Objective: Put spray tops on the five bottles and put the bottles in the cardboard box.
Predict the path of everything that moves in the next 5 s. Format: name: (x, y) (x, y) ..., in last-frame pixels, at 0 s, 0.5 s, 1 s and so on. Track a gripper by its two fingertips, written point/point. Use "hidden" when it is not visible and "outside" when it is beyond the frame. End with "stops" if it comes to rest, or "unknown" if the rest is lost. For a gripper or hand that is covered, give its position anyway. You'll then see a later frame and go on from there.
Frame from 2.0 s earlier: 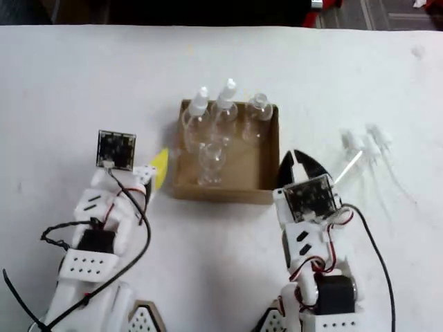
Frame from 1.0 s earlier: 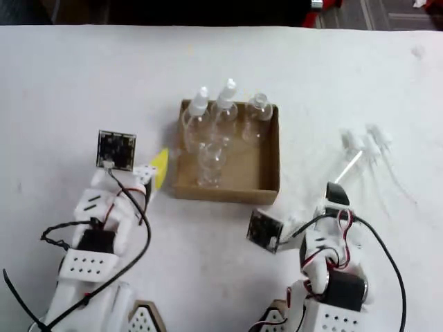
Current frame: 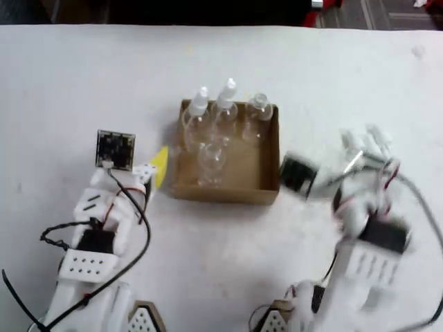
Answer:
clear plastic bottle: (343, 176) (343, 176) (342, 177) (347, 183) (357, 188) (365, 191) (367, 188) (366, 183) (366, 182) (368, 183) (374, 181)
right gripper: (353, 190)/(367, 162) (355, 164)/(374, 145) (349, 158)/(371, 142) (364, 170)/(384, 154) (384, 185)/(403, 168) (370, 172)/(390, 156) (353, 164)/(372, 149) (350, 167)/(369, 152) (349, 168)/(365, 155) (351, 169)/(364, 159) (358, 165)/(369, 156)

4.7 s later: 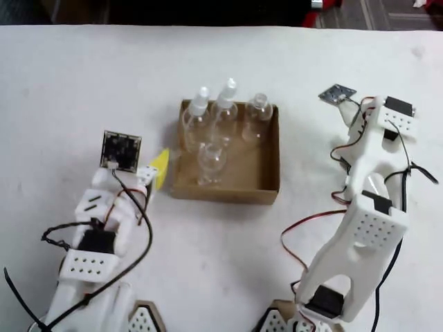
clear plastic bottle: (370, 183) (378, 179) (383, 183) hidden hidden (280, 154) (274, 140) (269, 141) (265, 146) stops
right gripper: (353, 169)/(364, 161) (361, 161)/(372, 153) (358, 151)/(371, 141) (308, 134)/(323, 126) (278, 113)/(295, 108) (275, 106)/(293, 103) (264, 108)/(283, 102) (260, 115)/(278, 109) (257, 123)/(276, 118) (268, 114)/(285, 111) (274, 114)/(290, 113)

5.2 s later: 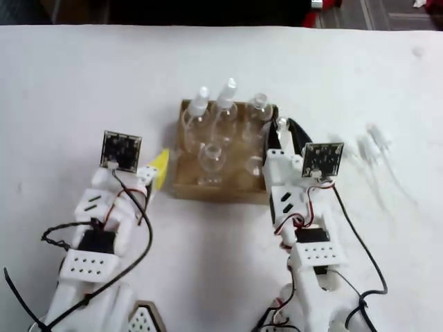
clear plastic bottle: (267, 149) (260, 162) (257, 163) (258, 164) (259, 166) (261, 167) stops
right gripper: (273, 119)/(289, 118) (267, 133)/(281, 131) (255, 136)/(271, 133) (252, 138)/(270, 133) (254, 136)/(276, 130) (266, 129)/(293, 122) (320, 112)/(351, 109) (368, 118)/(397, 118) (373, 133)/(397, 131) (371, 133)/(389, 129) (372, 126)/(386, 123)

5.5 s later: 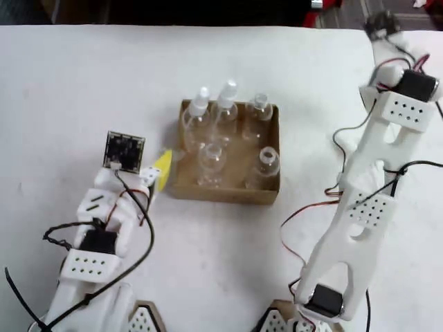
white spray top with tube: hidden hidden hidden (329, 80) (298, 61) (297, 28) (291, 30) (283, 34) (281, 36) (277, 46) (271, 64)
right gripper: (372, 119)/(383, 116) (379, 86)/(393, 85) (373, 60)/(389, 62) (316, 63)/(336, 65) (286, 40)/(307, 39) (290, 0)/(310, 0) (285, 3)/(303, 4) (277, 10)/(295, 11) (275, 12)/(292, 13) (271, 23)/(287, 24) (266, 43)/(280, 44)

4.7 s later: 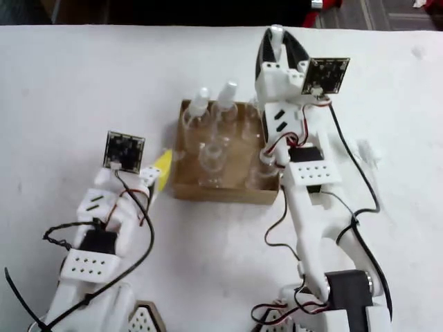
white spray top with tube: (274, 51) (269, 73) (264, 79) (260, 85) (259, 90) (260, 93) (264, 100) (264, 107) (262, 107) hidden (261, 109)
right gripper: (269, 28)/(284, 30) (264, 53)/(278, 53) (259, 59)/(273, 60) (254, 66)/(268, 66) (253, 69)/(267, 70) (253, 73)/(268, 74) (257, 79)/(275, 78) (258, 80)/(282, 80) (254, 77)/(280, 77) (261, 50)/(289, 50) (388, 59)/(424, 68)

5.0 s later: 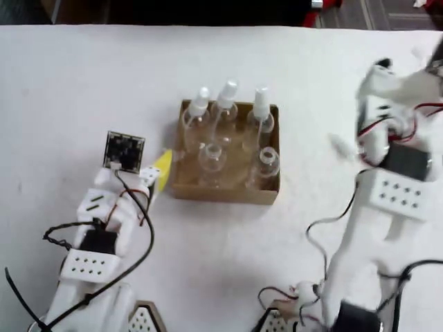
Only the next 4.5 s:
white spray top with tube: hidden hidden hidden hidden hidden hidden hidden (323, 86) hidden (282, 71)
right gripper: (388, 59)/(424, 68) (371, 114)/(399, 115) (361, 148)/(382, 145) (361, 151)/(376, 149) (370, 138)/(384, 135) (356, 104)/(371, 100) (320, 69)/(338, 64) (310, 73)/(329, 67) (289, 87)/(308, 81) (271, 69)/(291, 65)

